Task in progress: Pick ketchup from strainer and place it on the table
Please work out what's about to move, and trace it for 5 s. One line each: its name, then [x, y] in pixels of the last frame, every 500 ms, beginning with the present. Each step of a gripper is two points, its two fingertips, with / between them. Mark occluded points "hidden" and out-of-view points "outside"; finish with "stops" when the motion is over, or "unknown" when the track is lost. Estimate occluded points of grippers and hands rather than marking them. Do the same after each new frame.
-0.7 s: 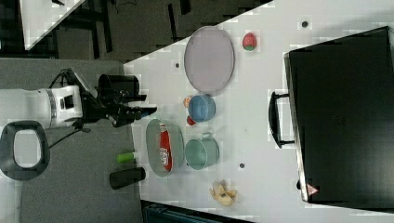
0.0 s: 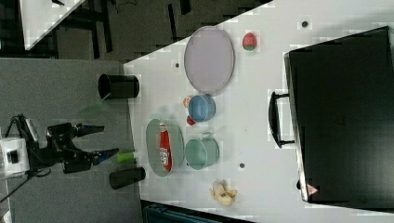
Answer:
red ketchup bottle: [165, 148] [165, 148] [165, 148] [165, 148] [165, 148] [165, 147] [164, 145] [147, 143] [129, 142] [139, 128] [162, 109]
black robot gripper: [104, 129]/[119, 150] [111, 146]/[122, 158] [117, 162]/[124, 166] [134, 164]/[140, 166] [154, 161]/[159, 162] [168, 158]/[172, 159] [167, 155]/[172, 155] [151, 155]/[156, 156] [136, 155]/[141, 156] [146, 144]/[152, 145] [169, 126]/[175, 128]

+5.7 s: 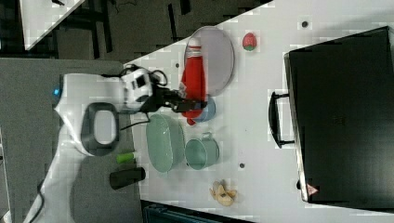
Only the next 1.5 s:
red ketchup bottle: [193, 83] [213, 96] [232, 109] [243, 116]
black robot gripper: [201, 103]/[206, 105] [212, 110]/[217, 113] [224, 118]/[228, 121] [230, 122]/[235, 126]

